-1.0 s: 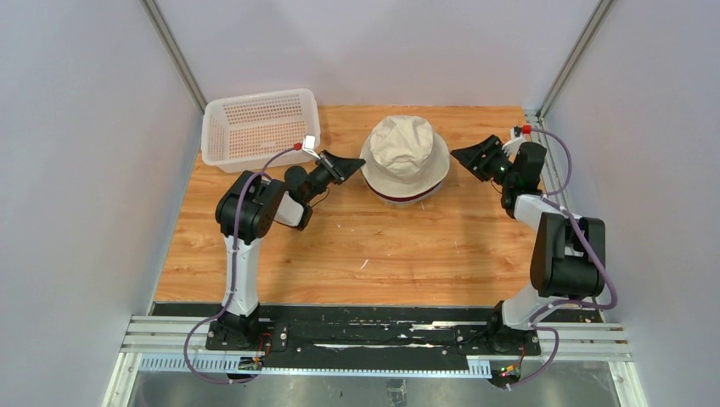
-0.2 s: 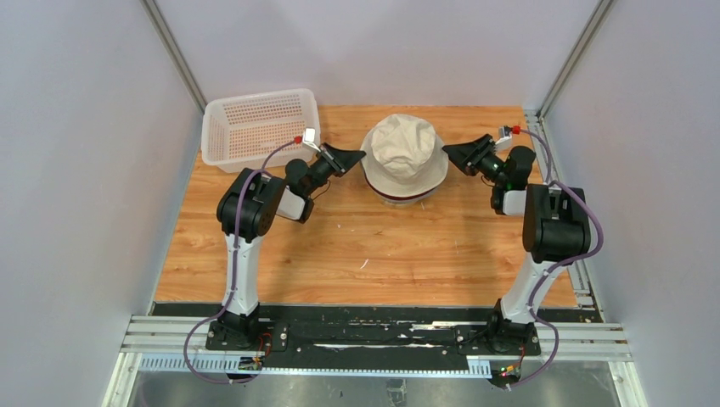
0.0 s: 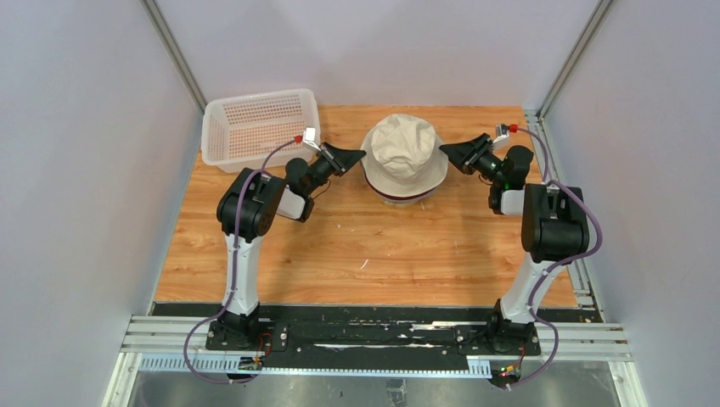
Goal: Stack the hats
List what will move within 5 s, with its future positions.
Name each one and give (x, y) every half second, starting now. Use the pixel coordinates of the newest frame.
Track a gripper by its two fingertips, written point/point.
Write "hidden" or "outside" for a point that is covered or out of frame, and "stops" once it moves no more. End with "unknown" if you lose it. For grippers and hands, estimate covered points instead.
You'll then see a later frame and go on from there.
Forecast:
robot's left gripper: (364, 151)/(364, 151) (365, 152)/(365, 152) (364, 154)/(364, 154) (363, 160)/(363, 160) (361, 164)/(361, 164) (359, 165)/(359, 165) (340, 187)/(344, 186) (337, 123)/(343, 124) (370, 105)/(376, 106) (377, 109)/(382, 110) (385, 98)/(390, 100)
robot's right gripper: (440, 147)/(442, 151) (440, 153)/(440, 153) (437, 156)/(438, 156) (438, 156)/(438, 156) (437, 156)/(438, 157) (438, 158)/(441, 160) (462, 148)/(475, 154) (434, 134)/(446, 138) (404, 133)/(415, 135) (394, 140)/(404, 142) (395, 149)/(406, 151)

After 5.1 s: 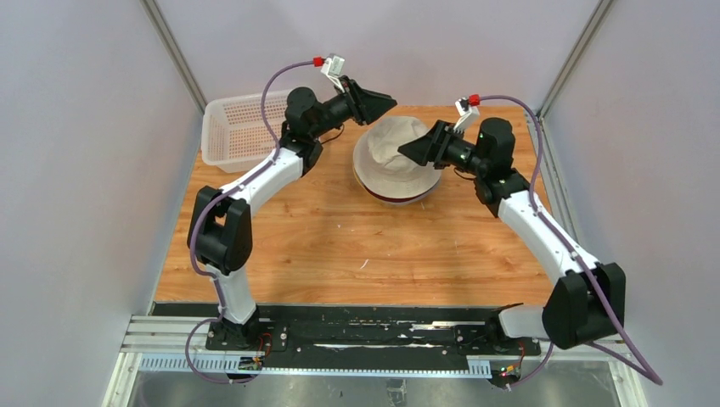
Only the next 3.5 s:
robot's left gripper: (391, 99)/(396, 102) (414, 118)/(418, 120) (415, 130)/(420, 132) (411, 127)/(417, 129) (399, 119)/(405, 121) (364, 114)/(370, 115) (319, 106)/(329, 107) (311, 157)/(338, 158)
robot's right gripper: (399, 148)/(411, 149) (423, 144)/(437, 144) (431, 147)/(445, 148) (429, 151)/(443, 152) (429, 151)/(442, 152) (428, 151)/(442, 152) (427, 154)/(441, 155) (509, 158)/(536, 177)

